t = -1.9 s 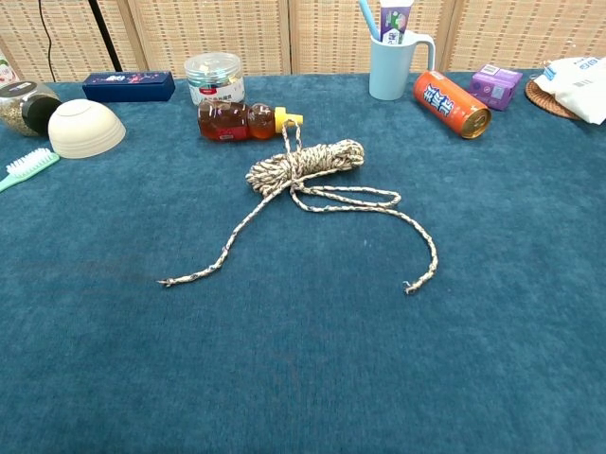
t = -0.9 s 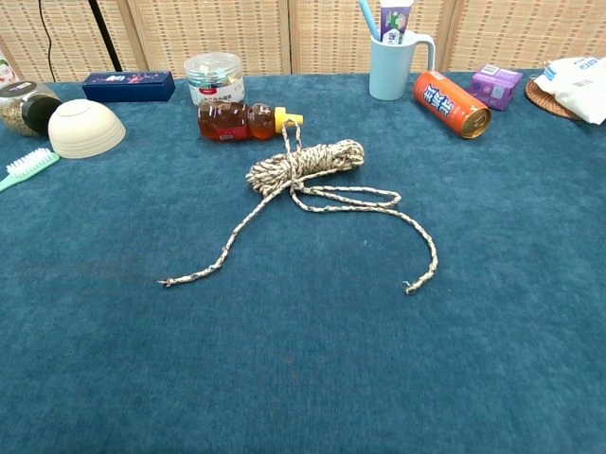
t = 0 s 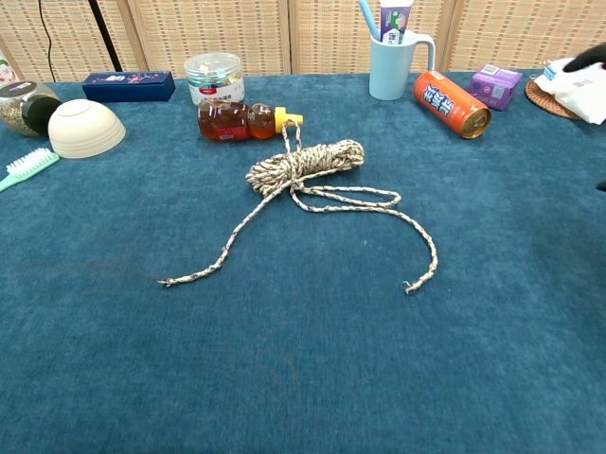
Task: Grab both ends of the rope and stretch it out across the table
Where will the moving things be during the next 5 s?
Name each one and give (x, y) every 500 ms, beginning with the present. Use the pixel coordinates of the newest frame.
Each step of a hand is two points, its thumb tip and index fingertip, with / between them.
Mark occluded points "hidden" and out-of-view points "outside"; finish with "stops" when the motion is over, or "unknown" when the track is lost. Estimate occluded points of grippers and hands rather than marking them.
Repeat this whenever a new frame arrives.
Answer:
right robot hand: (598, 187)/(565, 69) (506, 201)/(469, 94) (447, 225)/(413, 125) (424, 247)/(392, 151) (438, 251)/(407, 157) (478, 232)/(447, 142) (499, 217)/(472, 147) (492, 213)/(475, 176) (479, 211)/(472, 192) (477, 213)/(473, 201) (476, 211)/(475, 205)

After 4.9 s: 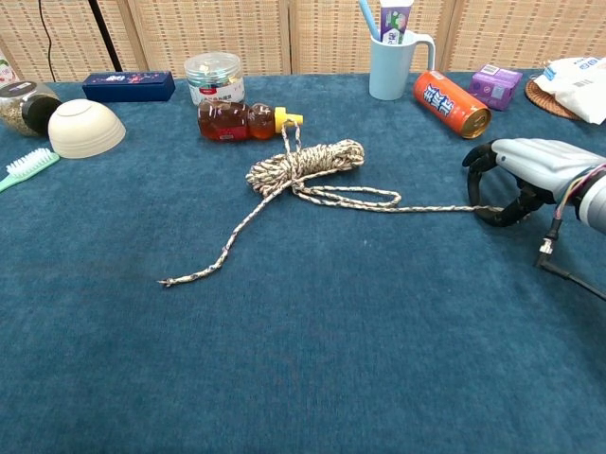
left robot hand: outside outside outside outside (27, 203)/(70, 167) (117, 221)/(154, 198) (173, 237)/(201, 223) (206, 242)/(229, 234) (217, 250)/(235, 242) (223, 252)/(238, 245) (228, 252)/(238, 248)
right robot hand: (476, 211)/(475, 205) (476, 211)/(475, 206) (472, 208)/(471, 202) (469, 199)/(466, 193) (469, 194)/(466, 188) (470, 195)/(467, 190) (472, 197)/(468, 191) (475, 198)/(472, 192) (478, 197)/(476, 191) stops

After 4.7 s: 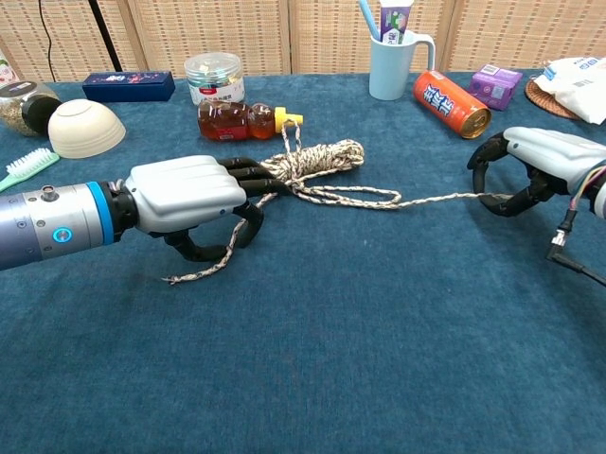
bundled beige speckled rope: (310, 179) (311, 179) (311, 179) (310, 179) (309, 179) (306, 179) (300, 180) (297, 182) (300, 180) (301, 177) (288, 175)
left robot hand: (225, 252)/(240, 246) (230, 253)/(238, 249) (229, 253)/(237, 249) (223, 250)/(229, 245) (220, 244)/(223, 238) (205, 229)/(204, 223) (170, 204)/(166, 199) (129, 185)/(125, 179) (75, 159)/(71, 153) (38, 137)/(32, 131) outside
right robot hand: (481, 197)/(479, 192) (482, 198)/(480, 193) (481, 199)/(479, 193) (480, 200)/(478, 194) (479, 200)/(477, 194) (482, 198)/(480, 192) (490, 193)/(487, 187) (500, 190)/(497, 185) (519, 181)/(516, 175) (547, 162)/(545, 156) (581, 143)/(579, 137)

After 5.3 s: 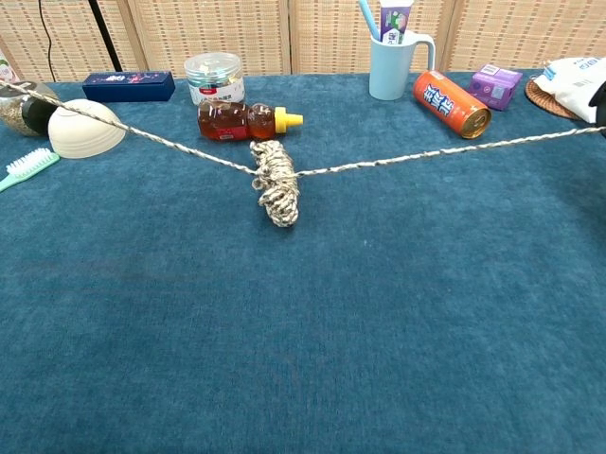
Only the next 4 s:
bundled beige speckled rope: (277, 177) (272, 178) (271, 181) (271, 183) (270, 183) stops
left robot hand: outside outside outside (36, 57)/(31, 51) (123, 95)/(121, 88) (120, 109)/(141, 64) (79, 109)/(132, 12) outside outside
right robot hand: (604, 131)/(601, 126) outside outside (556, 113)/(553, 107) (514, 137)/(497, 118) (535, 139)/(508, 95) (572, 127)/(545, 60) outside outside

